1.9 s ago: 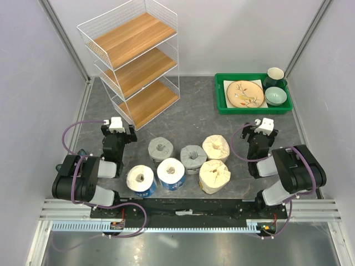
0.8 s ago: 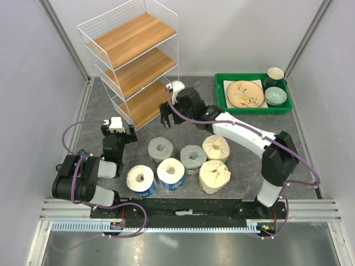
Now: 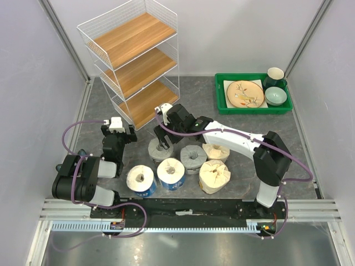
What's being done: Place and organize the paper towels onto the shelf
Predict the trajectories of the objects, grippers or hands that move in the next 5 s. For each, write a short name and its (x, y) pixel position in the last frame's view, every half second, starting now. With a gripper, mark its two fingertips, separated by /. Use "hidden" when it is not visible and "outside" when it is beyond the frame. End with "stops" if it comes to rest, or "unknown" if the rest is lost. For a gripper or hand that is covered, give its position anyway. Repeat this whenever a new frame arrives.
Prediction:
grey-wrapped paper roll: (161, 151) (161, 151) (163, 146) (165, 100) (161, 72) (159, 62) (158, 60) (159, 60) (158, 61) stops
robot's right gripper: (161, 144)/(174, 134) (161, 149)/(171, 141) (165, 140)/(169, 137) (174, 79)/(178, 78) (170, 60)/(175, 60) (168, 58)/(172, 58) (167, 56)/(171, 56) (163, 52)/(172, 53) (160, 49)/(169, 50) (159, 50)/(168, 52) (164, 54)/(174, 55)

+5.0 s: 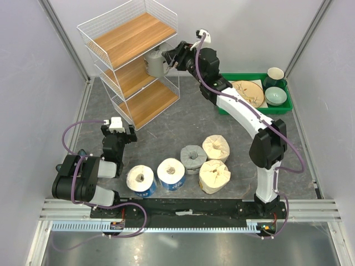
grey-wrapped paper roll: (156, 62) (157, 62) (158, 62) (159, 62) (158, 62) (157, 62) (154, 62) (151, 63) stops
robot's right gripper: (164, 54)/(173, 55) (167, 49)/(177, 51) (169, 52)/(179, 55) (173, 55)/(183, 58) (172, 52)/(182, 55) (174, 54)/(185, 57) (168, 58)/(178, 61) (160, 61)/(170, 64) (171, 86)/(182, 86) (179, 133)/(191, 129) (192, 149)/(203, 145)

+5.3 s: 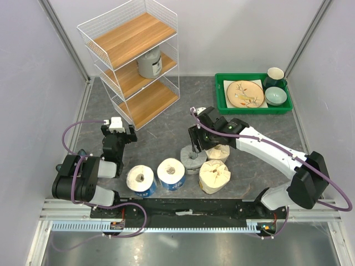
grey-wrapped paper roll: (193, 159) (193, 159) (193, 159) (193, 160) (192, 159) (190, 159) (177, 130) (151, 94) (141, 84) (137, 77) (137, 76)
robot's right gripper: (194, 150)/(204, 146) (196, 151)/(205, 144) (191, 152)/(199, 144) (192, 155)/(200, 145) (193, 154)/(198, 148) (191, 152)/(195, 148) (183, 125)/(187, 122) (160, 88)/(165, 87) (152, 82)/(157, 82) (148, 75)/(152, 75) (147, 75)/(152, 74)

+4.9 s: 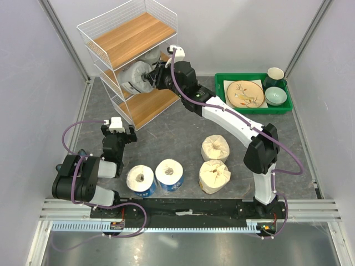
grey-wrapped paper roll: (136, 78) (138, 73) (138, 73) (138, 73) (138, 74) (138, 73) (134, 73) (128, 72) stops
robot's left gripper: (115, 126)/(133, 126) (115, 126)/(133, 126) (115, 126)/(133, 126) (115, 126)/(133, 126) (115, 126)/(133, 126) (115, 126)/(133, 126) (115, 126)/(133, 126) (115, 126)/(133, 126) (115, 126)/(133, 126) (103, 118)/(122, 114) (88, 106)/(106, 96)
robot's right gripper: (147, 75)/(152, 75) (149, 71)/(153, 71) (150, 71)/(154, 71) (150, 72)/(155, 72) (149, 72)/(155, 72) (147, 70)/(155, 70) (144, 65)/(153, 65) (144, 67)/(153, 67) (163, 100)/(172, 98) (191, 129)/(200, 125) (198, 134)/(207, 131)

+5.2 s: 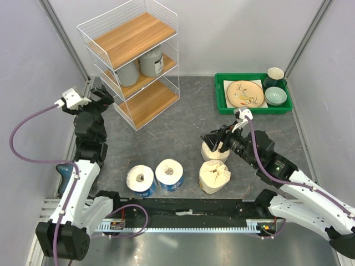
robot's left gripper: (83, 96)/(101, 85) (73, 89)/(92, 79) (81, 73)/(100, 68) (84, 68)/(103, 65) (92, 64)/(112, 64) (95, 76)/(116, 76) (88, 77)/(108, 74) (81, 81)/(97, 73) (82, 79)/(95, 68) (82, 75)/(95, 64) (89, 78)/(98, 66)

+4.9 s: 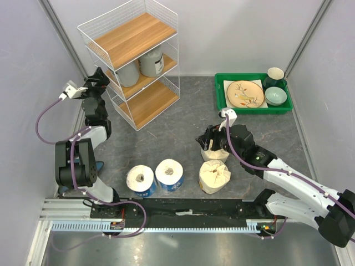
robot's left gripper: (88, 79)/(98, 67) (90, 74)/(100, 63) (95, 70)/(106, 59) (97, 69)/(108, 59) (98, 71)/(110, 62) (96, 74)/(108, 65) (94, 73)/(106, 64) stops
robot's right gripper: (197, 138)/(208, 135) (197, 139)/(208, 135) (198, 139)/(209, 136) (199, 139)/(210, 136) (198, 132)/(210, 129) (172, 94)/(181, 91) (163, 78)/(170, 77) (160, 70)/(164, 70) (155, 66)/(160, 65) stops

